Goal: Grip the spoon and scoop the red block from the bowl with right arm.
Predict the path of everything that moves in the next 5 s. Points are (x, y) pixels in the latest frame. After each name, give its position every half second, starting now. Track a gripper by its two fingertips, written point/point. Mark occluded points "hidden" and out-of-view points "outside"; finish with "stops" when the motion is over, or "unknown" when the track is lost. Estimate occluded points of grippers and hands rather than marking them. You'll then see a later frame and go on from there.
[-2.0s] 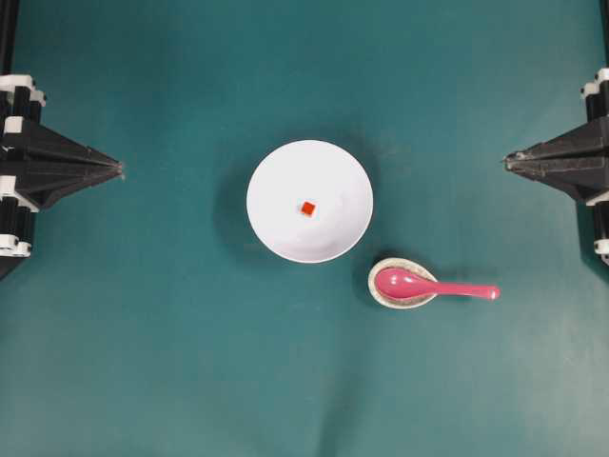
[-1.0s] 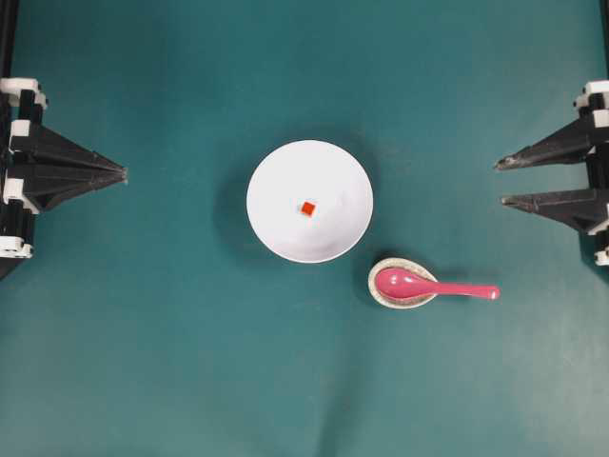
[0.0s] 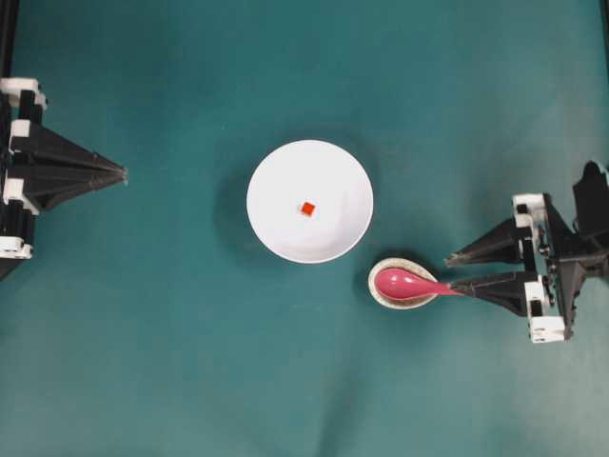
pink spoon: (430, 286) (430, 286) (430, 285) (429, 285) (428, 283) (429, 275) (430, 281) (432, 280) (413, 249) (385, 227) (363, 218)
robot's right gripper: (458, 299)/(453, 248) (467, 312)/(467, 263) (464, 307)/(467, 259) (466, 312)/(468, 264) (469, 309)/(471, 262) (471, 300)/(473, 267) (472, 305)/(472, 271) (480, 306)/(476, 269) (471, 293)/(466, 253) (444, 259)/(440, 223) (418, 235)/(420, 208)

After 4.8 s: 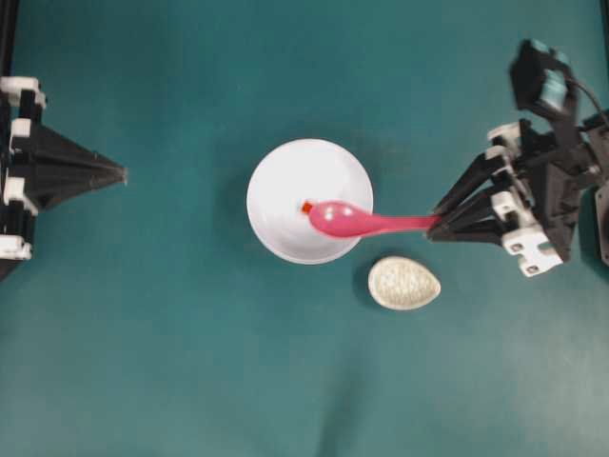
pink spoon: (366, 221) (358, 212) (349, 205) (335, 203) (320, 200) (313, 201) (310, 204) (307, 206) (314, 197) (325, 178) (330, 165)
red block: (307, 208) (307, 208) (305, 208) (294, 206) (282, 204) (278, 204) (278, 205) (279, 206) (287, 195) (299, 174) (302, 159)
robot's right gripper: (432, 244)/(430, 214) (392, 236)/(402, 211) (382, 215)/(394, 186) (368, 221)/(379, 191) (351, 216)/(362, 188) (342, 224)/(353, 195) (333, 222)/(344, 194) (328, 223)/(338, 194) (349, 218)/(360, 190) (371, 200)/(381, 170) (388, 186)/(396, 153)

